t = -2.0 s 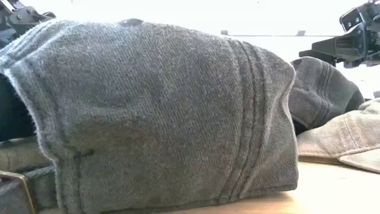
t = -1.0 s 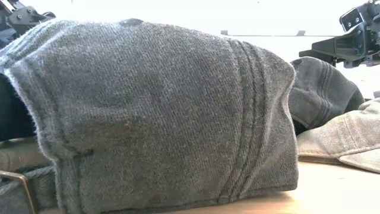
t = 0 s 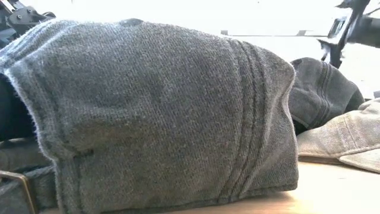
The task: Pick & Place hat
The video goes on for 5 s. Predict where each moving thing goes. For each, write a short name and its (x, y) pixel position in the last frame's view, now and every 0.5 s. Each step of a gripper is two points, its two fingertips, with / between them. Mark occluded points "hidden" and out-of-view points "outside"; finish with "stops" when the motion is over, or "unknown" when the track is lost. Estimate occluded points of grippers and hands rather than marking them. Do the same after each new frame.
dark gray cap with brass buckle: (145, 118) (145, 118) (145, 118) (145, 118) (145, 118) (146, 118) (146, 118) (146, 118) (137, 115) stops
dark gray cap: (309, 98) (309, 98) (309, 98) (309, 98) (299, 96) hidden hidden hidden (264, 95) (294, 119) (297, 119)
beige cap: (350, 138) (350, 138) (350, 138) (350, 138) (341, 134) (338, 123) (335, 112) (332, 101) (233, 36) (243, 45) hidden
robot's right gripper: (309, 1)/(300, 21) outside outside outside outside outside (329, 137)/(321, 116) (317, 73)/(317, 73) outside outside (228, 67)/(230, 66)

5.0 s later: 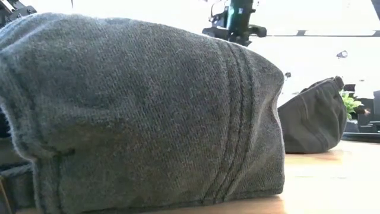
dark gray cap: (297, 119) (297, 119) (297, 119) (297, 119) (297, 119) (302, 120) (305, 121) stops
robot's left gripper: (76, 42)/(65, 28) (76, 42)/(65, 28) (81, 39)/(70, 26) (79, 41)/(73, 25) (80, 41)/(73, 26) (80, 41)/(73, 26) (80, 41)/(74, 26) (92, 41)/(89, 30) (115, 23)/(113, 19) (178, 49)/(173, 49) (220, 104)/(219, 113)
robot's right gripper: (228, 67)/(230, 66) (204, 20)/(214, 20) outside/(215, 5) (262, 58)/(262, 67) (218, 99)/(223, 99) (211, 122)/(216, 121) (212, 121)/(216, 120) (199, 70)/(205, 74) (257, 65)/(259, 69) (308, 53)/(309, 61) (330, 48)/(328, 58)

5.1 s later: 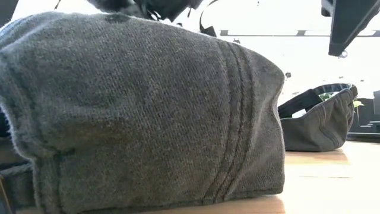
dark gray cap with brass buckle: (137, 115) (151, 116) stops
dark gray cap: (305, 121) (305, 121) (285, 67) (188, 35) (141, 34) (107, 42) hidden hidden hidden hidden hidden
robot's left gripper: (224, 110)/(223, 119) (238, 129)/(238, 131) (218, 34)/(218, 34) outside (151, 34)/(151, 34) (148, 72)/(150, 68) (132, 51)/(138, 44) (124, 11)/outside (155, 37)/(160, 27) (171, 59)/(179, 53) (172, 73)/(180, 68)
robot's right gripper: (336, 46)/(333, 56) (338, 44)/(335, 54) (341, 2)/(340, 18) outside outside/(278, 5) outside/(280, 7) (272, 4)/(282, 14) (265, 56)/(274, 69) (216, 40)/(226, 49) (269, 54)/(279, 58) (277, 59)/(287, 62)

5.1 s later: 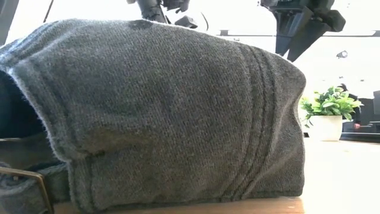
dark gray cap with brass buckle: (148, 117) (148, 117) (148, 117) (148, 117) (138, 121) (124, 126) (116, 130) (117, 132) (117, 134) (125, 132) (144, 132)
robot's left gripper: (172, 74)/(180, 69) (176, 79)/(184, 75) (174, 78)/(180, 75) (139, 9)/outside (154, 42)/(159, 21) (103, 149)/(113, 139) (113, 156)/(114, 147) (136, 78)/(131, 72) (173, 109)/(186, 98) (162, 157)/(172, 151) (185, 164)/(195, 158)
robot's right gripper: (278, 59)/(287, 63) (278, 59)/(287, 63) (283, 63)/(291, 66) (266, 77)/(269, 89) (247, 115)/(253, 124) (232, 123)/(237, 133) (236, 133)/(242, 141) (261, 116)/(262, 129) (227, 121)/(234, 132) (220, 132)/(227, 144) (220, 103)/(217, 121)

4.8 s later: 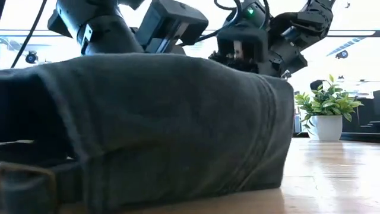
dark gray cap with brass buckle: (142, 131) (145, 134) (163, 102) (168, 64) (170, 25) (167, 37) (162, 50) (160, 66) (162, 86) (164, 101) (164, 101)
robot's left gripper: (185, 165)/(195, 158) (201, 143)/(210, 137) (192, 67)/(200, 59) outside outside outside outside outside outside outside (76, 17)/(79, 11)
robot's right gripper: (205, 117)/(209, 132) (229, 79)/(223, 102) (222, 45)/(222, 46) outside (181, 11)/(181, 11) (168, 32)/(168, 32) (180, 49)/(180, 49) (180, 40)/(180, 40) (175, 47)/(175, 47) (165, 92)/(167, 93) (161, 74)/(168, 79)

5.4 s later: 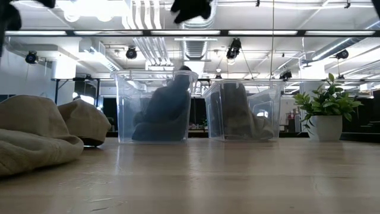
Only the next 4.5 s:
beige cap: (32, 137) (32, 137) (31, 144) (101, 82) (170, 20) (211, 10) (227, 7) (229, 3) (230, 2) (236, 1)
robot's left gripper: outside outside outside (9, 89)/(9, 89) outside (182, 14)/(182, 14) outside outside outside (199, 33)/(206, 22)
robot's right gripper: (172, 15)/(175, 24) outside/(197, 9) (209, 2)/(207, 14) outside/(238, 2) outside/(300, 14) outside outside/(267, 2) outside outside (256, 2)/(256, 2)

